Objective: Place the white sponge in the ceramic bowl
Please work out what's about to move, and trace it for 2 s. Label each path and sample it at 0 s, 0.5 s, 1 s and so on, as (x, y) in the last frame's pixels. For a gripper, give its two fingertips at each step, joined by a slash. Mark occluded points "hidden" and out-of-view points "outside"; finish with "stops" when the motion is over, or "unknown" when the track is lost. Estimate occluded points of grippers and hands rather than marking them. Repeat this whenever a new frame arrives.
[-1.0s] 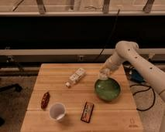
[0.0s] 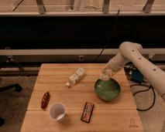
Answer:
white sponge: (105, 75) (106, 76) (106, 76) (107, 79) (108, 81)
robot's right gripper: (106, 76)/(105, 75) (107, 76)/(106, 76) (107, 77)/(106, 76) (110, 82)/(103, 76) (115, 87)/(101, 77)

